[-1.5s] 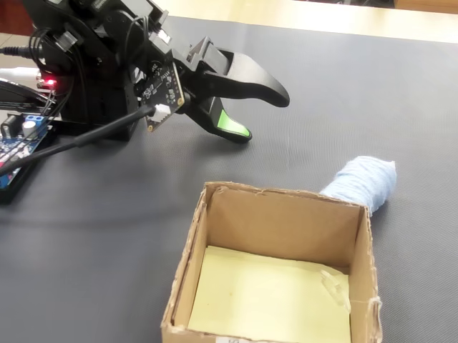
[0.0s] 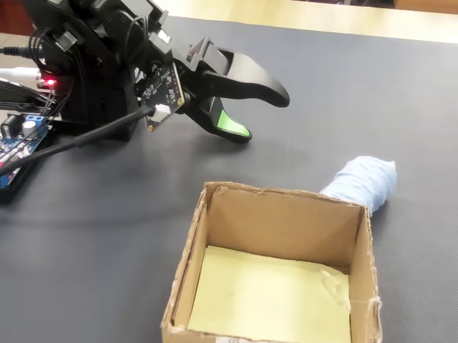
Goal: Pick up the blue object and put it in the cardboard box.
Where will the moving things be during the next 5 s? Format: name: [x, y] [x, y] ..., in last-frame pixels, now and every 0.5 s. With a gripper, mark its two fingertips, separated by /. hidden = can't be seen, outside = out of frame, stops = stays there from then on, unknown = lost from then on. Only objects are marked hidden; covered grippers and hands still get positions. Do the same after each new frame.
light blue yarn spool: [357, 190] [357, 190] [357, 190] [357, 190] [357, 190] [357, 190] [357, 190] [357, 190] [362, 166] [366, 141] [336, 127]
black robot gripper: [286, 102]/[249, 137] [286, 102]/[249, 137] [286, 102]/[249, 137] [287, 104]/[250, 137] [284, 116]/[251, 142] [289, 136]/[259, 152] [333, 160]/[292, 170] [378, 183]/[325, 188] [381, 159]/[330, 171] [384, 134]/[336, 155] [346, 119]/[311, 146]

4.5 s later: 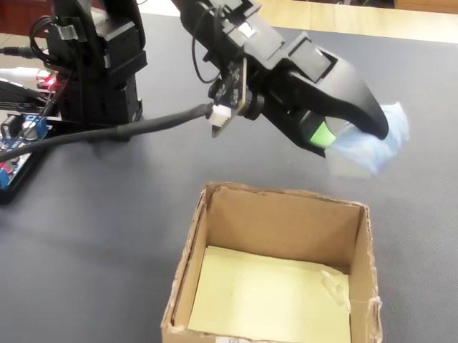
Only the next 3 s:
light blue yarn spool: [366, 141] [336, 127] [308, 181] [281, 279] [278, 265] stops
black robot gripper: [384, 134]/[336, 155] [346, 119]/[311, 146] [323, 114]/[297, 151] [311, 116]/[291, 164] [318, 64]/[293, 117] [306, 70]/[276, 118] [287, 101]/[249, 137]

